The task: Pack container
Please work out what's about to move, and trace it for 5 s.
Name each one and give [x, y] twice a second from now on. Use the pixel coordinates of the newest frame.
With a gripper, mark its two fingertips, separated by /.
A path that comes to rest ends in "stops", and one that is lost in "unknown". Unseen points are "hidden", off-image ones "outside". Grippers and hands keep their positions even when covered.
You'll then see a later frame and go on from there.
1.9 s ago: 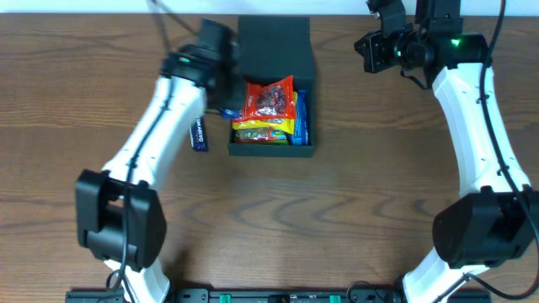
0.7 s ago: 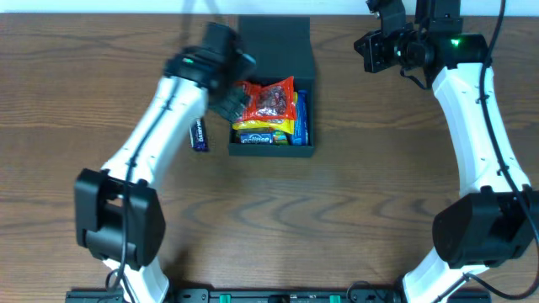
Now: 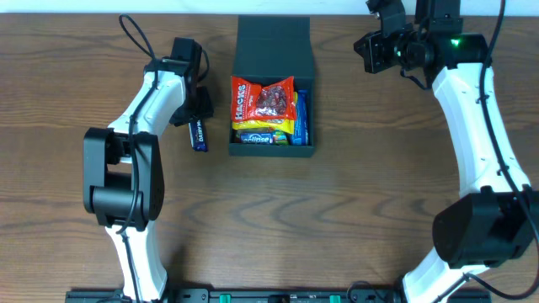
blue Eclipse gum pack: [256, 138] [256, 138] [256, 138] [256, 138] [256, 138] [256, 138] [256, 141] [257, 145] [257, 149] [251, 152] [245, 156]
Dairy Milk chocolate bar: [197, 125] [196, 125] [194, 123] [255, 85] [302, 110] [302, 117] [301, 119] [300, 119] [299, 120] [295, 127] [291, 134]
dark green box with hinged lid: [272, 88] [272, 88] [272, 88] [272, 88] [272, 88] [272, 88] [270, 90] [268, 92] [265, 95] [264, 98] [262, 102]
left gripper: [184, 124]/[207, 117] [187, 125]/[205, 120] [187, 123]/[200, 120] [248, 82]/[262, 81] [295, 105]/[309, 105] [292, 98]/[318, 97] [271, 104]/[293, 102] [245, 114]/[259, 110] [219, 123]/[225, 118] [216, 122]/[222, 117] [214, 122]/[220, 117]
right gripper: [356, 50]/[355, 44] [356, 50]/[355, 44] [365, 50]/[364, 44] [412, 57]/[411, 51] [414, 61]/[413, 56] [404, 71]/[397, 57] [376, 83]/[369, 70] [343, 96]/[339, 86] [311, 109]/[309, 103] [308, 119]/[306, 114] [305, 130]/[303, 125]

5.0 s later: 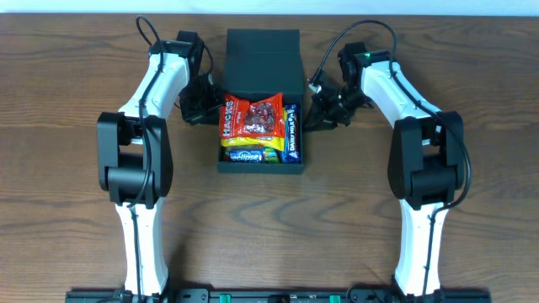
dark green box with hinged lid: [262, 102] [262, 102] [262, 102] [262, 102] [262, 101] [261, 98] [260, 94] [260, 91] [260, 106] [260, 122] [260, 134]
left gripper: [214, 122]/[220, 117] [199, 80]/[203, 75] [208, 82]/[213, 77] [218, 85]/[222, 79] [218, 86]/[222, 79] [213, 79]/[217, 73] [210, 60]/[213, 53] [211, 36]/[211, 26] [202, 48]/[204, 40] [194, 60]/[197, 53] [188, 82]/[194, 75]
right gripper: [305, 130]/[303, 125] [317, 93]/[315, 88] [312, 92]/[310, 86] [307, 91]/[305, 85] [306, 86]/[304, 79] [304, 82]/[303, 72] [305, 69]/[305, 56] [309, 49]/[309, 35] [324, 55]/[321, 43] [338, 60]/[333, 50] [349, 77]/[344, 67]

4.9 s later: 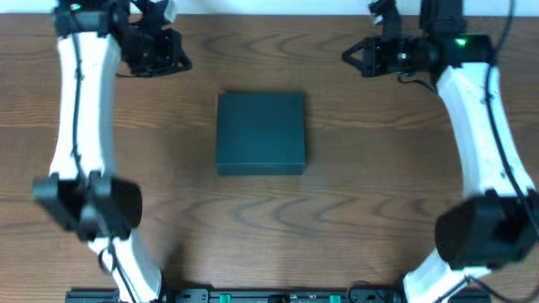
left gripper: [187, 69]/[192, 64] [192, 132]/[201, 117] [197, 196]/[209, 171] [202, 259]/[218, 224] [197, 221]/[176, 200] [192, 183]/[135, 177] [192, 186]/[142, 179] [193, 189]/[148, 180] stops
right gripper: [349, 65]/[342, 56] [346, 124]/[353, 113] [343, 183]/[364, 171] [339, 242]/[375, 228] [339, 242]/[375, 228] [339, 242]/[375, 228] [339, 242]/[375, 228] [340, 239]/[377, 224] [346, 224]/[389, 205] [340, 219]/[381, 198] [338, 220]/[377, 198]

